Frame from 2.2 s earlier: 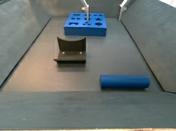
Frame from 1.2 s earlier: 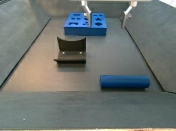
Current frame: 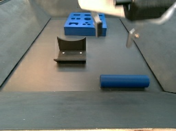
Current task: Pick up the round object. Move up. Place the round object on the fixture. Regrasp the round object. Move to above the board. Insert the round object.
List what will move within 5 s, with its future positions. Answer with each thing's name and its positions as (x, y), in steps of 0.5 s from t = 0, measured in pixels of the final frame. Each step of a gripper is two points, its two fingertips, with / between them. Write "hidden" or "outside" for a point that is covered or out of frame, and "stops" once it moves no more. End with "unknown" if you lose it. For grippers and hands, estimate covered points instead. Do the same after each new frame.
blue cylinder: (125, 81) (125, 81) (125, 81) (125, 81) (125, 81) (124, 80) (123, 75) (124, 75) (124, 74) (126, 68) (129, 59)
gripper: (101, 38)/(127, 47) (107, 55)/(130, 69) (111, 63)/(125, 80) (117, 65)/(127, 83) (118, 68)/(125, 86) (118, 70)/(122, 88) (119, 75)/(120, 83) (119, 75)/(121, 83) (120, 73)/(121, 81) (122, 66)/(123, 74) (124, 57)/(126, 65)

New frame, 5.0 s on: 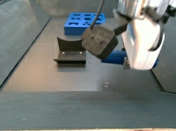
blue cylinder: (129, 59) (134, 47) (135, 33) (120, 27) (101, 27) (87, 26) (72, 11) (70, 11) (71, 18) (72, 27) (72, 36)
gripper: (124, 57)/(126, 65) (127, 46)/(130, 54) (131, 33)/(135, 40) (112, 30)/(118, 36) (97, 30)/(104, 34) (82, 28)/(91, 31) (68, 13)/(78, 16) (64, 11)/(75, 13) (65, 11)/(75, 12) (67, 24)/(77, 24) (67, 41)/(76, 41)

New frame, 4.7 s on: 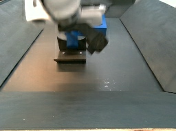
blue cylinder: (72, 30) (71, 40) stops
gripper: (67, 31)/(76, 31) (67, 44)/(75, 44) (61, 44)/(80, 44) (58, 31)/(79, 31) (56, 18)/(78, 18) outside outside outside outside outside outside

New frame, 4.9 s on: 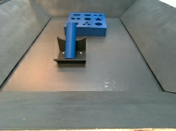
blue cylinder: (71, 40) (71, 40) (71, 40) (71, 40) (71, 38) (68, 24) (65, 9) (69, 0) (83, 0) hidden hidden
gripper: outside outside (59, 9)/(81, 8) (60, 25)/(81, 24) (67, 33)/(76, 32) (64, 15)/(73, 15) outside outside outside outside outside

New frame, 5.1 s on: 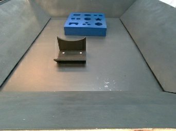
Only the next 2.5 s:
blue cylinder: hidden hidden (88, 2) (87, 5) (88, 8) (89, 11)
gripper: outside outside outside outside outside (86, 5)/(93, 5)

